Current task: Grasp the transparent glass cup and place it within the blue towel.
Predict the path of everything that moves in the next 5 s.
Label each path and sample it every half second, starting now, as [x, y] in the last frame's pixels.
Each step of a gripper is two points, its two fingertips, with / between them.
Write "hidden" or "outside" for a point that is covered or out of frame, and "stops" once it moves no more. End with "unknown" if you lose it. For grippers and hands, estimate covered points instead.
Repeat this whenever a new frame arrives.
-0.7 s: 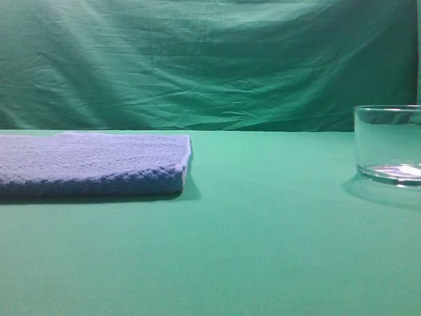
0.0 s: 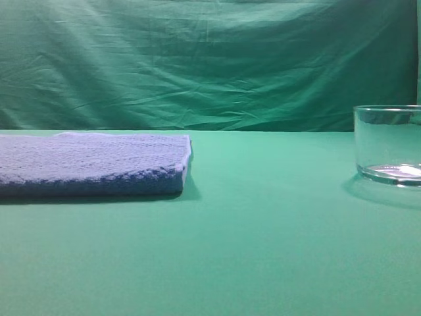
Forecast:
transparent glass cup: [396, 145] [396, 145] [396, 145] [396, 145] [396, 145] [396, 145] [396, 145] [396, 145] [390, 141] [357, 90] [236, 36]
black robot gripper: outside outside outside outside outside outside outside outside outside [375, 71]/[391, 74] [267, 35]/[281, 38]

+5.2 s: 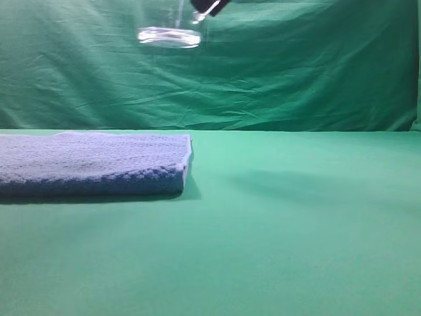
transparent glass cup: [169, 16] [68, 97] [38, 125] stops
black robot gripper: [200, 13]/[212, 16] [95, 98]/[109, 98] outside outside outside outside outside outside outside outside outside

